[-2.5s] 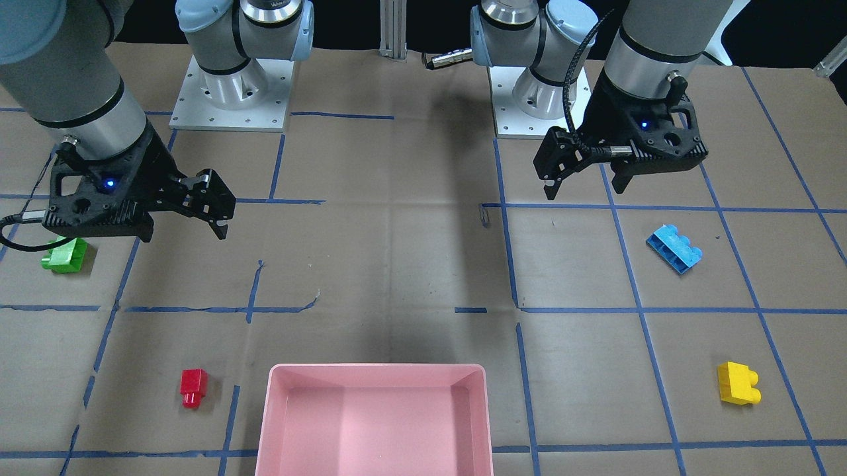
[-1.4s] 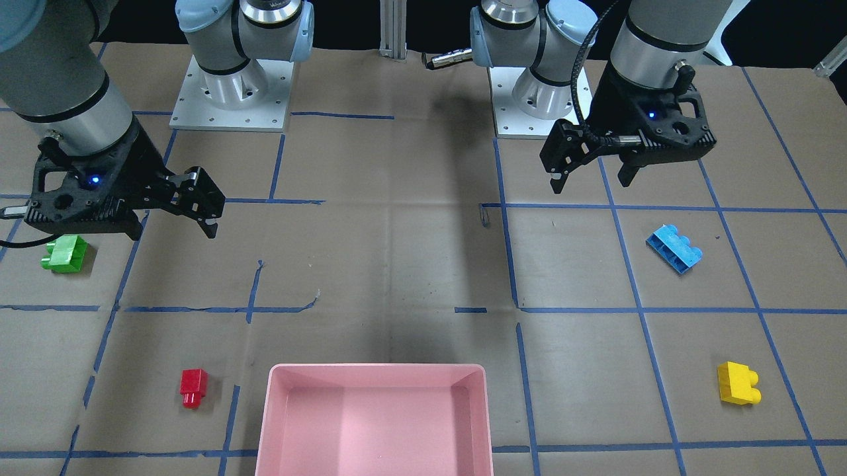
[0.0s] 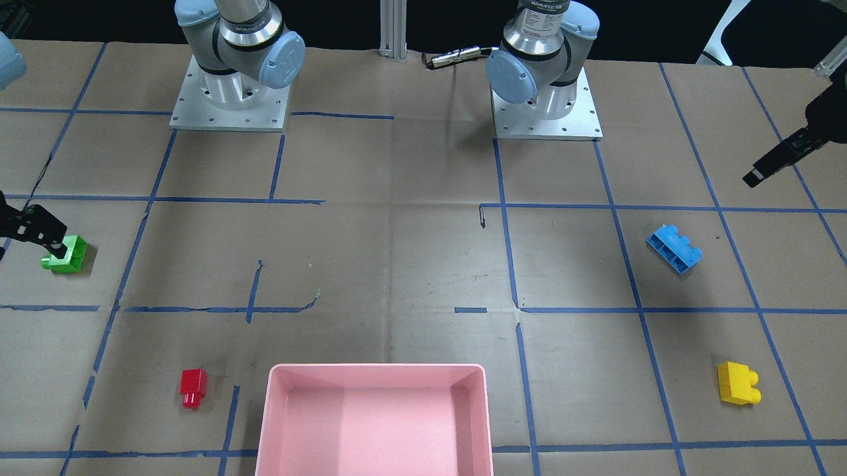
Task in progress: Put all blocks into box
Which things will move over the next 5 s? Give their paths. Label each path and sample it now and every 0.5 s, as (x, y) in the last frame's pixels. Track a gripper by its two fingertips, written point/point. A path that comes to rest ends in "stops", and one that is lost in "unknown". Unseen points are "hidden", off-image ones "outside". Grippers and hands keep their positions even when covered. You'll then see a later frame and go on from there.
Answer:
green block: (65, 255) (65, 255) (65, 255) (64, 256) (64, 258) (149, 290) (242, 325) (314, 365) (358, 411) (367, 409) (367, 409)
blue block: (675, 249) (675, 249) (675, 249) (674, 248) (672, 247) (672, 247) (672, 247) (672, 245) (733, 221) (783, 202) (745, 231)
robot's left gripper: (780, 165)/(746, 184) (753, 169)/(725, 191) (729, 194)/(702, 217) (715, 225)/(689, 247) (700, 247)/(674, 268) (691, 247)/(666, 267) (685, 248)/(667, 261) (691, 244)/(673, 257) (760, 222)/(736, 233) (801, 213)/(768, 220) (737, 280)/(697, 278)
robot's right gripper: (63, 253)/(5, 254) (82, 253)/(34, 252) (93, 252)/(48, 250) (93, 251)/(50, 249) (81, 251)/(51, 250) (81, 255)/(42, 260) (248, 305)/(212, 329) (358, 372)/(328, 407) (372, 386)/(333, 434) (331, 381)/(278, 434) (211, 353)/(147, 369)

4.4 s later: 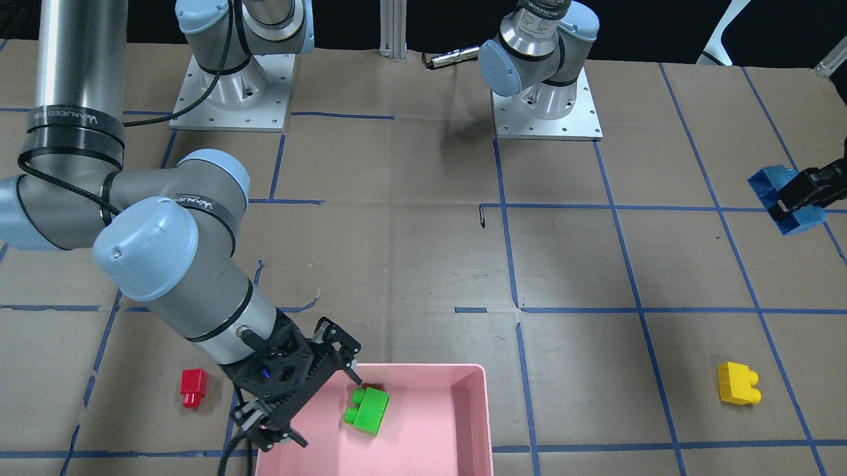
blue block: (786, 200) (769, 215) (612, 318) (489, 400) (464, 427) (439, 453) (420, 473) stops
red block: (193, 387) (193, 387) (193, 387) (191, 387) (185, 386) (178, 384) (189, 388) (257, 409) (326, 431) (384, 448) (390, 447)
robot's left gripper: (801, 211)/(770, 218) (752, 264)/(714, 263) (632, 371)/(588, 366) (474, 428)/(429, 427) (431, 469)/(391, 468) (457, 468)/(391, 468) (592, 428)/(519, 431) (762, 373)/(698, 378) (844, 356)/(788, 353) (788, 396)/(741, 385) (754, 398)/(709, 383)
robot's right gripper: (349, 381)/(299, 436) (222, 357)/(157, 380) (207, 353)/(152, 359) (217, 368)/(167, 373) (218, 373)/(173, 377) (207, 375)/(188, 377) (185, 365)/(163, 368) (260, 371)/(235, 381) (377, 430)/(356, 447) (389, 409)/(340, 450) (339, 365)/(278, 406)

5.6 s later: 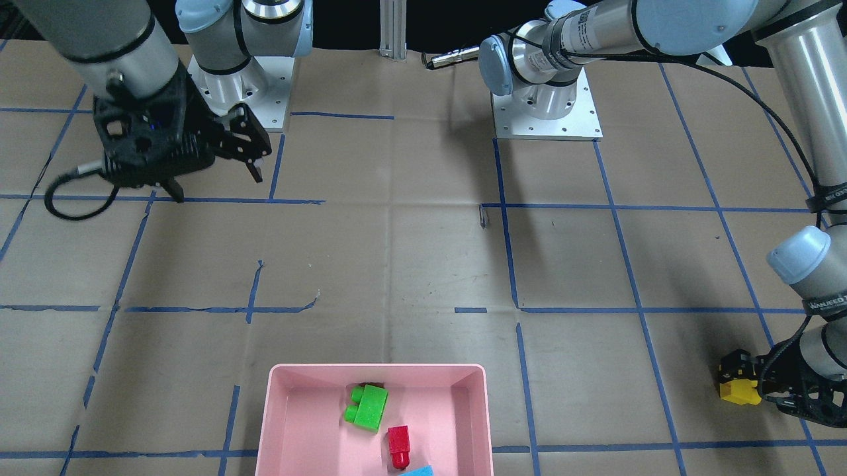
yellow block: (738, 383) (767, 378) (794, 370) (817, 355) (602, 408) hidden hidden hidden hidden hidden hidden
robot's left gripper: (757, 388)/(719, 377) (768, 384)/(736, 375) (823, 363)/(785, 353) (794, 360)/(754, 356) (604, 387)/(566, 400) (467, 449)/(431, 467) (458, 472)/outside (492, 432)/(430, 454) (575, 317)/(510, 326) (609, 216)/(547, 218) (603, 191)/(542, 193)
robot's right gripper: (259, 182)/(189, 200) (242, 102)/(174, 99) (239, 112)/(174, 107) (240, 115)/(173, 111) stops

